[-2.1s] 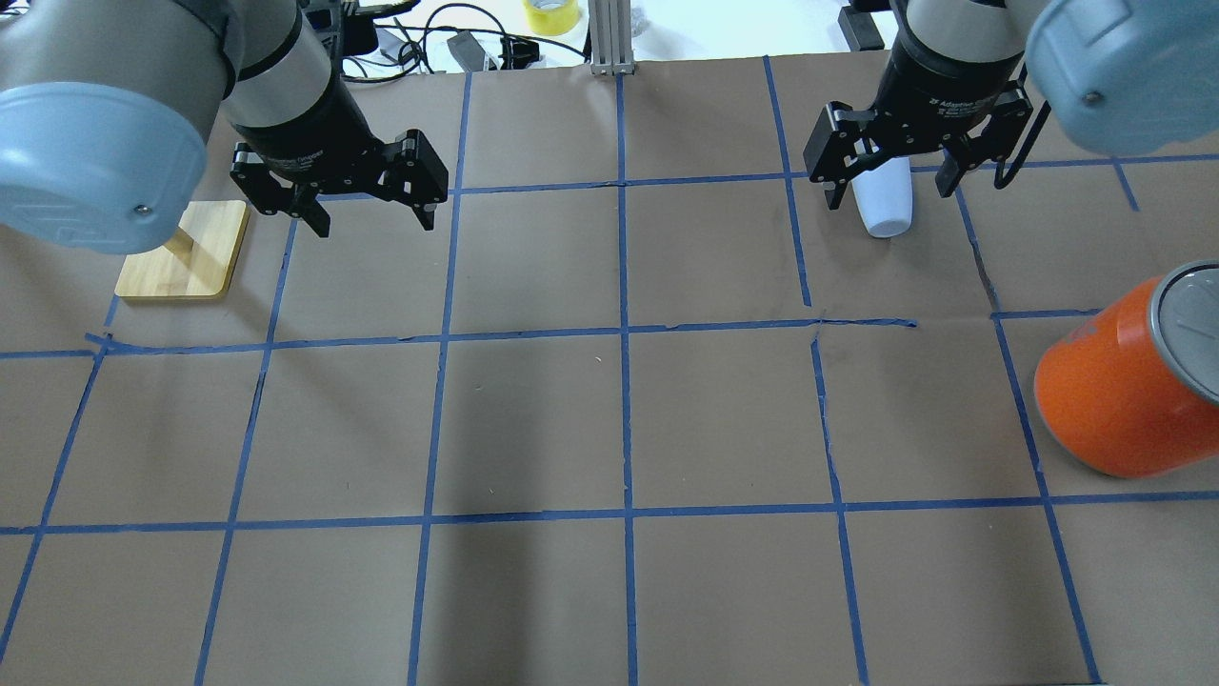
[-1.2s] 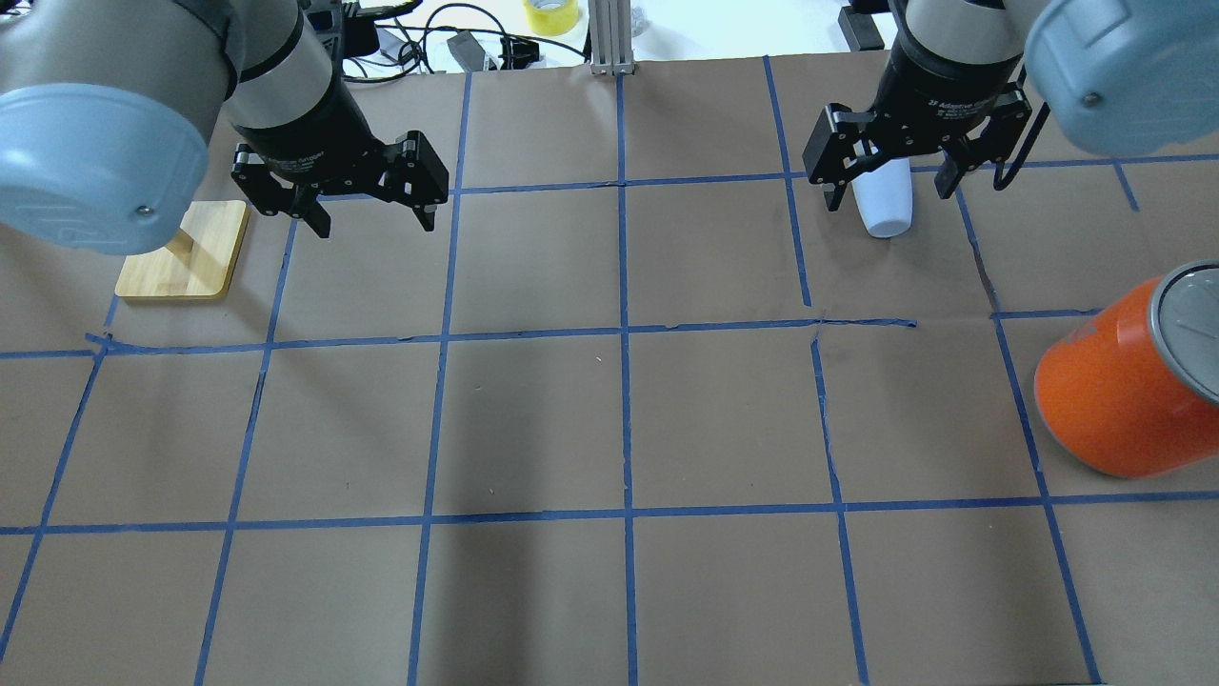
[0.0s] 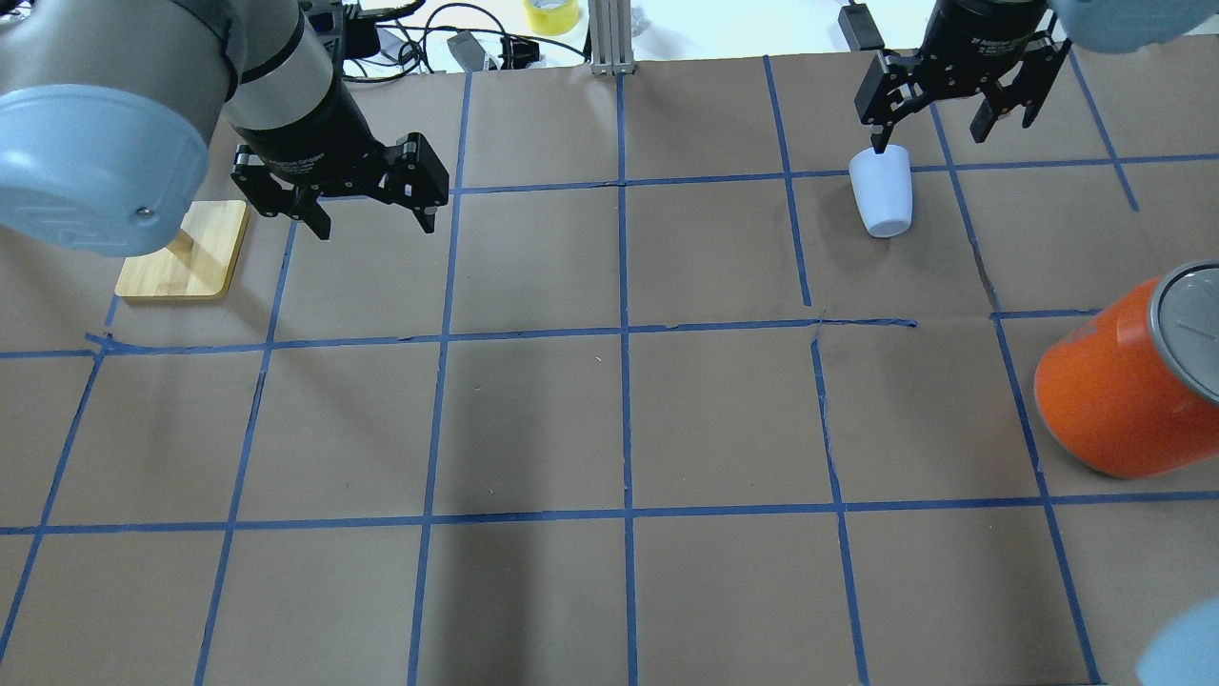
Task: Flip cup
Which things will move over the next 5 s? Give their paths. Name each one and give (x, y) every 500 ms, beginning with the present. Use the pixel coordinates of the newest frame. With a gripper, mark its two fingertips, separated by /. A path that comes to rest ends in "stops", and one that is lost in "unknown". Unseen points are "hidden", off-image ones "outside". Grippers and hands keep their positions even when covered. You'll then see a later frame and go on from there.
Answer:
pale blue cup: (882, 191) (882, 191) (882, 191) (882, 191) (882, 191) (885, 189) (888, 187) (886, 182) (852, 181) (775, 192) (702, 224)
robot's right gripper: (882, 145)/(972, 135) (882, 153)/(953, 142) (872, 181)/(937, 171) (863, 193)/(925, 183) (861, 198)/(919, 188) (868, 199)/(907, 193) (881, 193)/(896, 190) (879, 187)/(894, 183) (848, 183)/(862, 175) (760, 203)/(770, 191) (676, 232)/(680, 218)

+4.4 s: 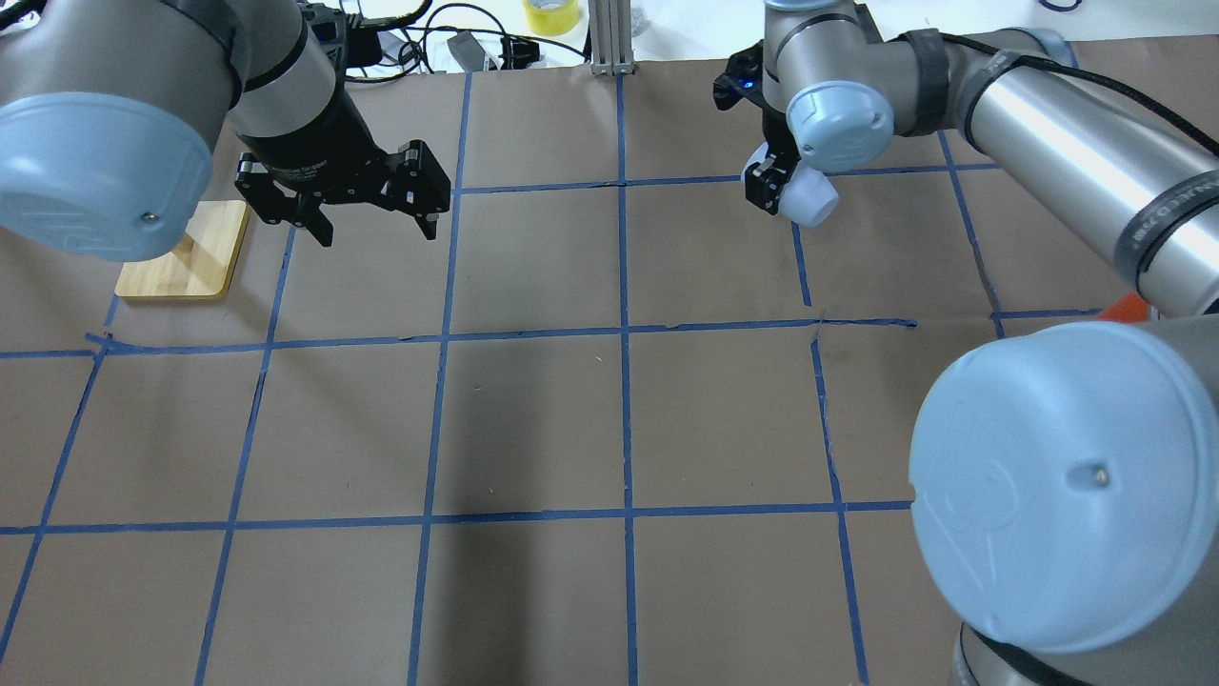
pale blue cup: (792, 185) (719, 216) (646, 248) (603, 270) (586, 284) (570, 298) (562, 307) stops
robot's right gripper: (786, 197)/(798, 186) (689, 225)/(694, 211) (632, 268)/(632, 254) (602, 288)/(601, 274) (593, 307)/(592, 292) (576, 316)/(576, 298) (538, 323)/(541, 267) (589, 259)/(601, 203) (739, 192)/(774, 132) (803, 165)/(884, 128) (837, 162)/(936, 162)

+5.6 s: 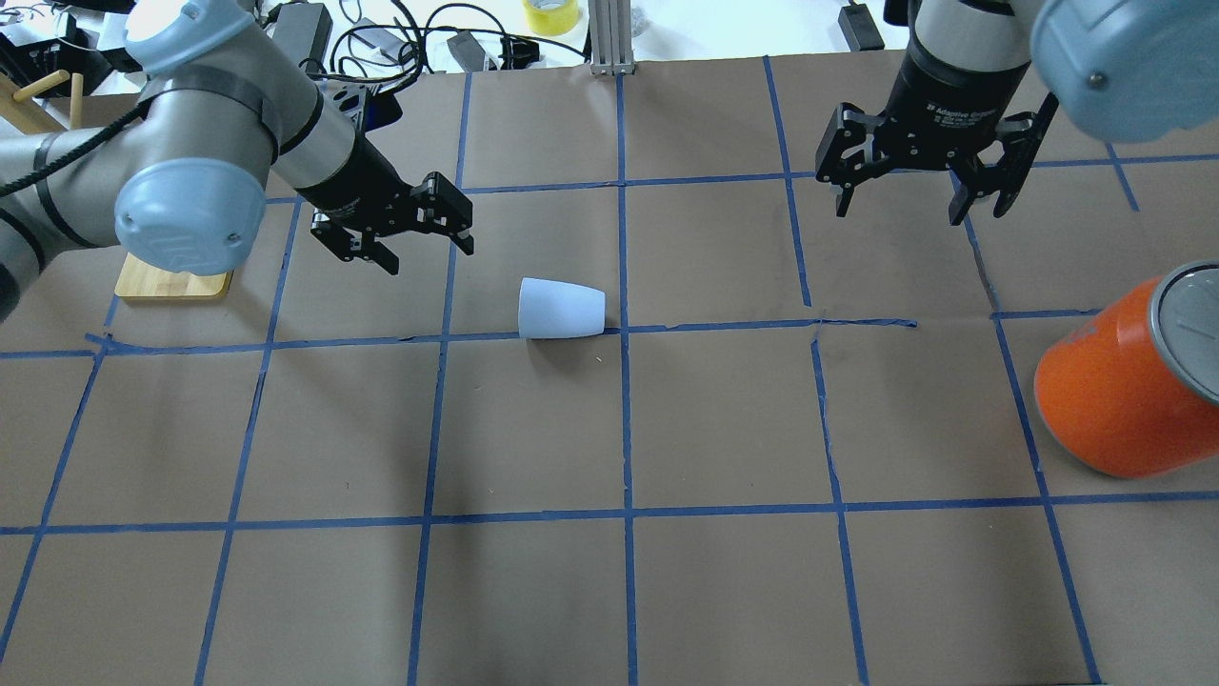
pale blue cup: (562, 309) (562, 309) (562, 309) (562, 309) (561, 309) (542, 296) (492, 258) (399, 228) (354, 216) (351, 223) (349, 229)
robot's left gripper: (403, 272)/(468, 252) (455, 291)/(510, 268) (490, 302)/(533, 278) (515, 306)/(549, 281) (531, 305)/(551, 289) (535, 289)/(543, 283) (493, 232)/(495, 230) (400, 213)/(403, 213) (371, 195)/(374, 195) (373, 216)/(376, 216) (371, 226)/(376, 225)

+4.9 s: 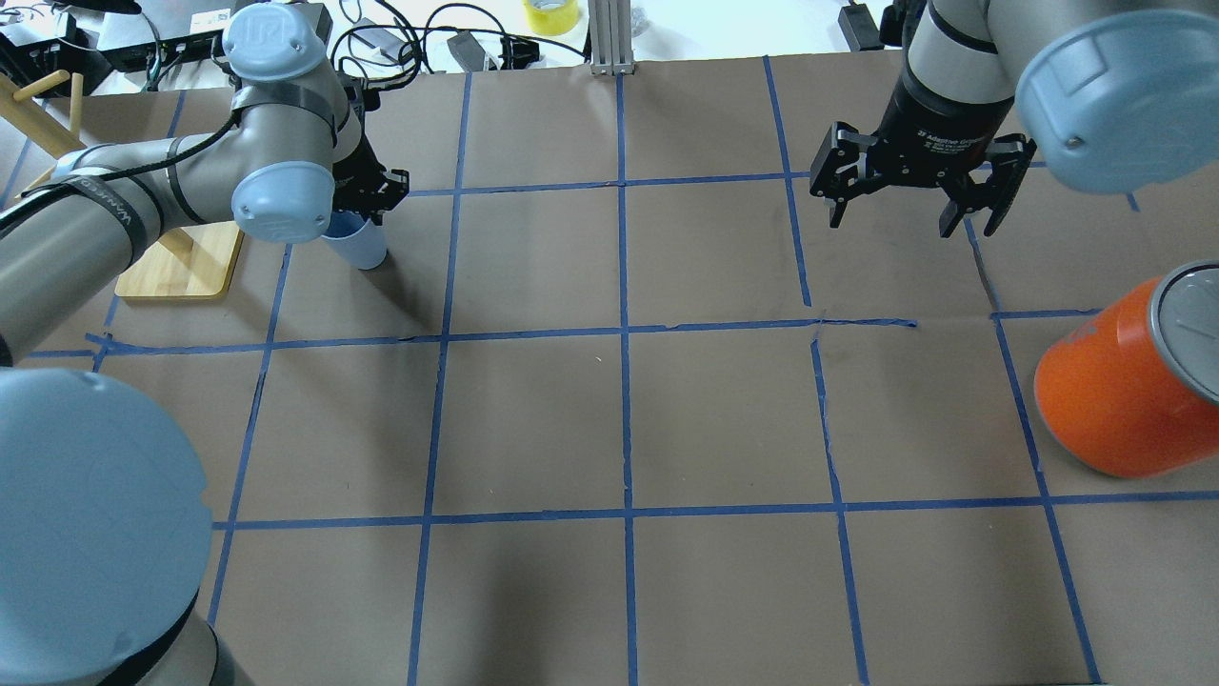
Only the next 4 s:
robot's left gripper: (371, 226)/(375, 225) (341, 205)/(389, 202) (327, 200)/(402, 198) (337, 241)/(426, 235) (334, 254)/(427, 241) (339, 226)/(430, 213) (329, 230)/(421, 218) stops
robot's right gripper: (840, 219)/(939, 228) (840, 219)/(939, 228) (840, 219)/(939, 228) (840, 219)/(940, 228) (840, 210)/(941, 218) (837, 185)/(941, 192) (829, 192)/(933, 198) stops

